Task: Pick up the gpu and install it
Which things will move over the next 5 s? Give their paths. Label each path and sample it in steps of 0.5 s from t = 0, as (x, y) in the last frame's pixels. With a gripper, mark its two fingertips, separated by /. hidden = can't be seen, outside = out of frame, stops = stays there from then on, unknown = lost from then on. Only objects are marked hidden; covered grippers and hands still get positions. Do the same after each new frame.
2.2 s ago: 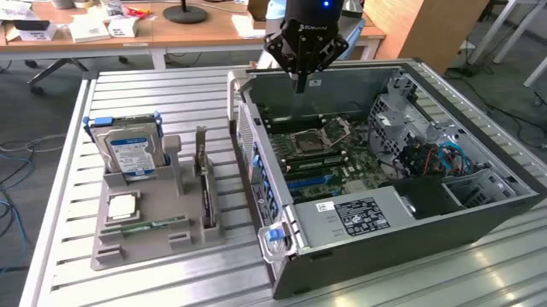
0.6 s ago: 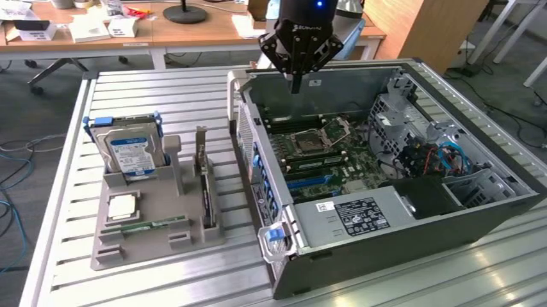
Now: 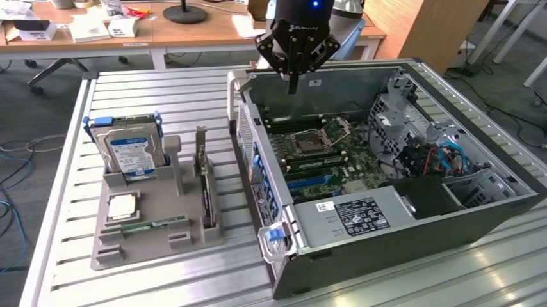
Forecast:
gripper: (290, 91)/(290, 91) (287, 91)/(286, 91) (283, 92)/(283, 92) (280, 92)/(280, 92) (277, 92)/(276, 92) (274, 93)/(273, 93) (270, 93)/(270, 93) (267, 93)/(266, 93) (263, 94)/(263, 94) (260, 94)/(260, 94) (257, 94)/(257, 94)

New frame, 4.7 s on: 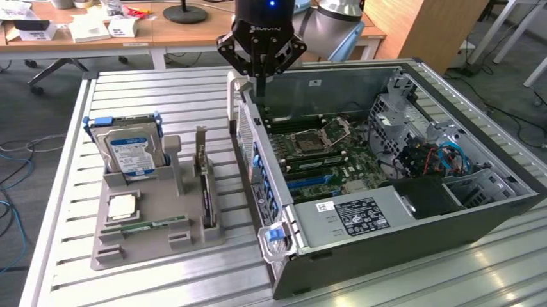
gripper: (259, 94)/(258, 94) (256, 94)/(256, 94) (254, 94)/(254, 94) (252, 95)/(251, 95) (248, 95)/(247, 95) (243, 95)/(243, 95) (238, 96)/(238, 96) (233, 96)/(233, 96) (229, 97)/(228, 97) stops

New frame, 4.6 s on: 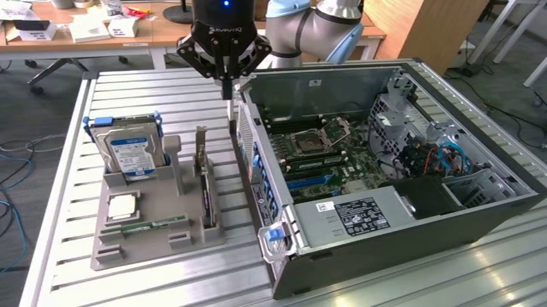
gripper: (227, 97)/(226, 97) (227, 97)/(226, 97) (226, 97)/(226, 97) (225, 97)/(225, 97) (225, 97)/(224, 97) (223, 97)/(222, 97) (219, 98)/(218, 98) (213, 98)/(213, 98) (208, 99)/(208, 99) (203, 99)/(203, 99) (203, 100)/(202, 100)

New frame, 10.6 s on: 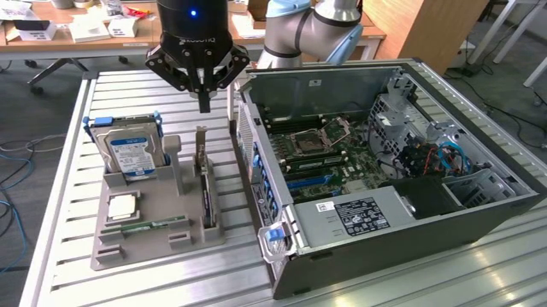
gripper: (205, 110)/(204, 110) (205, 110)/(204, 110) (203, 110)/(203, 110) (201, 110)/(201, 110) (200, 111)/(199, 111) (200, 111)/(199, 111) (200, 111)/(199, 111) (196, 111)/(196, 111) (193, 111)/(193, 111) stops

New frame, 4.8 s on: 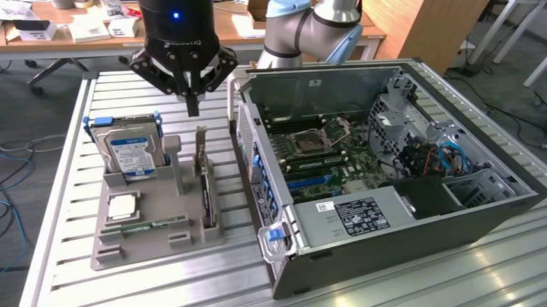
gripper: (194, 114)/(193, 114) (194, 117)/(194, 117) (195, 120)/(194, 120) (192, 120)/(192, 120) (191, 121)/(191, 121) (191, 122)/(191, 122) (191, 122)/(191, 122) (191, 122)/(191, 122) (194, 122)/(188, 123) (200, 122)/(182, 123) (205, 121)/(177, 123)

